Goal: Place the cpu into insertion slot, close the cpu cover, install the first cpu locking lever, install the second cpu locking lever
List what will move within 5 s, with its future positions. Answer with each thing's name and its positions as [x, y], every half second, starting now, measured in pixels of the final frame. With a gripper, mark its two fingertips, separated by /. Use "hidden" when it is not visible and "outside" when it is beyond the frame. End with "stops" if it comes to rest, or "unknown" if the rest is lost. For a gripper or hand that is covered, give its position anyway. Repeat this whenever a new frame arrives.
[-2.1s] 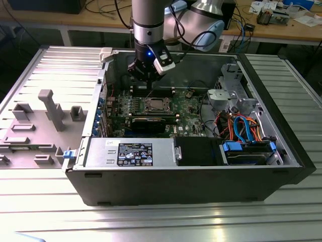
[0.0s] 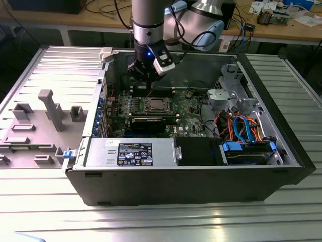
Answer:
gripper: [148, 92]/[148, 92] [150, 91]/[150, 91] [152, 92]/[152, 92] [155, 92]/[155, 92] [157, 93]/[157, 93] stops

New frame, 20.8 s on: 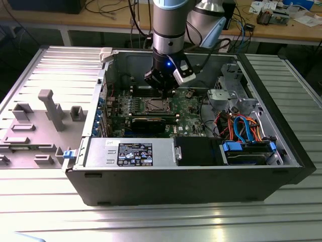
gripper: [164, 101]/[164, 101] [164, 102]/[164, 102] [164, 102]/[164, 102] [164, 102]/[164, 102] [164, 102]/[164, 102] [164, 100]/[164, 100] [165, 101]/[164, 101] [163, 104]/[163, 104] [161, 106]/[161, 106] [157, 109]/[157, 109] [154, 110]/[154, 110]

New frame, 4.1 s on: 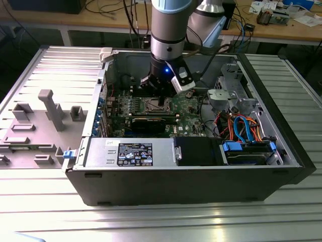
gripper: [161, 107]/[160, 107] [157, 109]/[157, 109] [153, 111]/[153, 111] [150, 114]/[150, 114] [150, 115]/[149, 115] [150, 115]/[149, 115] [150, 115]/[149, 115] [149, 115]/[149, 115] [145, 116]/[144, 116] stops

